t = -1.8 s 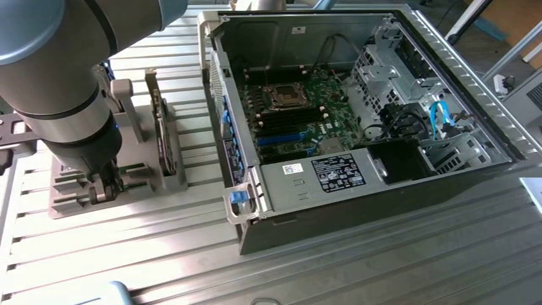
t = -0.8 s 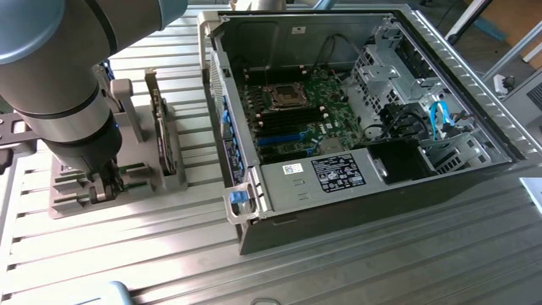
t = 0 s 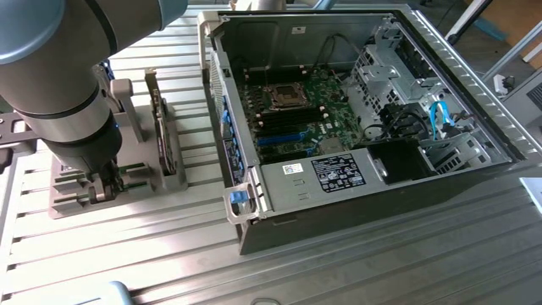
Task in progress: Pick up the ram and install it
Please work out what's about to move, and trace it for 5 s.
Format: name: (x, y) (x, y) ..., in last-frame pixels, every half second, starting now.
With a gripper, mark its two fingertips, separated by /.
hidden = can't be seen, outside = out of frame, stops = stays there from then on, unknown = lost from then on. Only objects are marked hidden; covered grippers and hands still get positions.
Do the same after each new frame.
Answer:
green RAM stick: (102, 192) (101, 191) (99, 191) (98, 190) (97, 188) (94, 185) (91, 181) (87, 177) (82, 172) (77, 167) (73, 162)
gripper: (116, 186)/(116, 187) (115, 186)/(116, 187) (115, 185)/(115, 186) (113, 183)/(113, 184) (111, 180)/(111, 181) (109, 177)/(109, 178) (107, 174)/(107, 175) (104, 169)/(104, 170) (100, 163)/(100, 164) (95, 156)/(95, 157) (92, 151)/(92, 152)

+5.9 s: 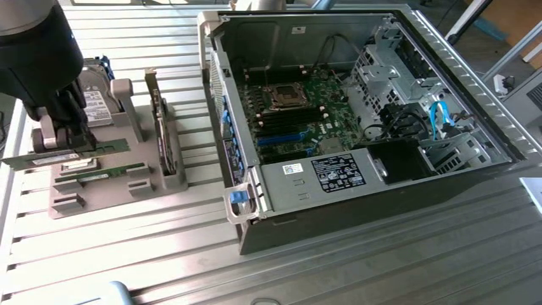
green RAM stick: (65, 155) (61, 149) (57, 144) (53, 138) (49, 132) (45, 127) (41, 122) (40, 120) (48, 119) (58, 118) (68, 116)
gripper: (87, 143)/(87, 144) (84, 139)/(84, 140) (81, 135)/(81, 136) (75, 126)/(75, 128) (68, 116)/(68, 117) (63, 108)/(63, 109) (62, 107)/(62, 109) (61, 106)/(61, 107) (69, 105)/(69, 106) (79, 104)/(79, 105) (95, 102)/(95, 104)

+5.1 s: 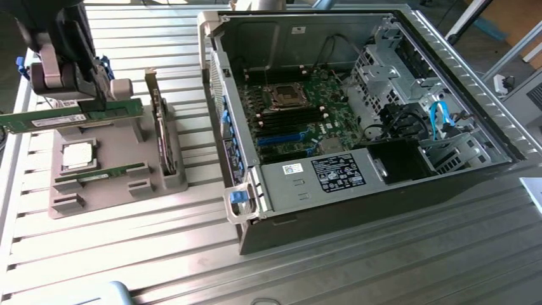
green RAM stick: (70, 116) (80, 114) (98, 113) (115, 111) (130, 110) (145, 109) (157, 107) (168, 106) (184, 105) (199, 103) (220, 101)
gripper: (96, 102)/(96, 103) (108, 101)/(108, 102) (125, 99)/(125, 101) (137, 98)/(137, 100) (154, 97)/(154, 98) (166, 96)/(166, 97) (177, 95)/(177, 96) (189, 94)/(190, 95) (205, 92)/(205, 93) (222, 91)/(222, 92) (240, 89)/(241, 90)

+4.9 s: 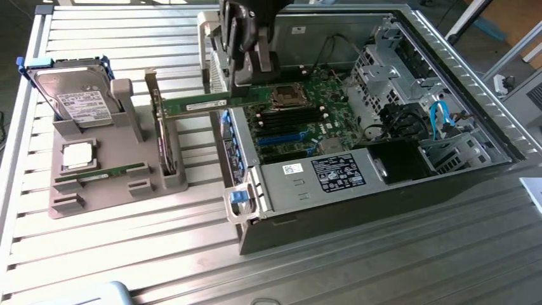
green RAM stick: (217, 102) (233, 100) (246, 98) (263, 96) (279, 95) (292, 94) (304, 94) (316, 93) (328, 93) (335, 92) (336, 92)
gripper: (236, 89)/(236, 90) (252, 88)/(252, 89) (264, 87)/(265, 88) (282, 86)/(283, 87) (297, 85)/(297, 86) (311, 84)/(312, 85) (323, 83)/(324, 84) (336, 82)/(337, 83) (349, 82)/(349, 83) (354, 81)/(355, 82) (354, 81)/(355, 82)

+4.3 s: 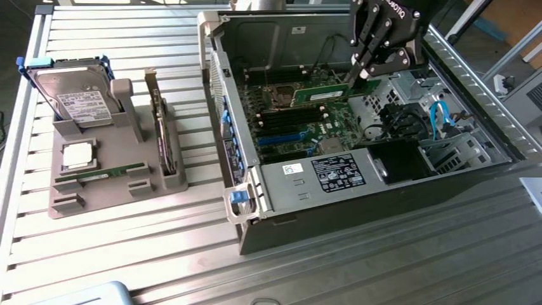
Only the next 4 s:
green RAM stick: (335, 92) (336, 92) (337, 92) (338, 92) (339, 91) (333, 85) (327, 78) (321, 71) (315, 64)
gripper: (354, 81)/(354, 82) (354, 81)/(355, 82) (356, 81)/(357, 82) (357, 81)/(357, 82) (357, 81)/(357, 82) (351, 74)/(351, 75) (345, 66)/(345, 67) (340, 61)/(341, 62) (333, 52)/(333, 53)

